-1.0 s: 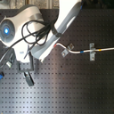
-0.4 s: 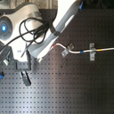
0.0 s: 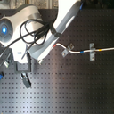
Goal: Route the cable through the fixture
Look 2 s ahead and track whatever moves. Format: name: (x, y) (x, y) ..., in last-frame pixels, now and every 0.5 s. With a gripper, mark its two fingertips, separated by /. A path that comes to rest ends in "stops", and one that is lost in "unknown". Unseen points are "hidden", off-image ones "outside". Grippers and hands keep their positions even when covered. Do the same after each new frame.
robot's right gripper: (29, 43)/(29, 42) (29, 44)/(29, 42) (29, 45)/(29, 44) (30, 46)/(30, 45) (29, 45)/(29, 44)

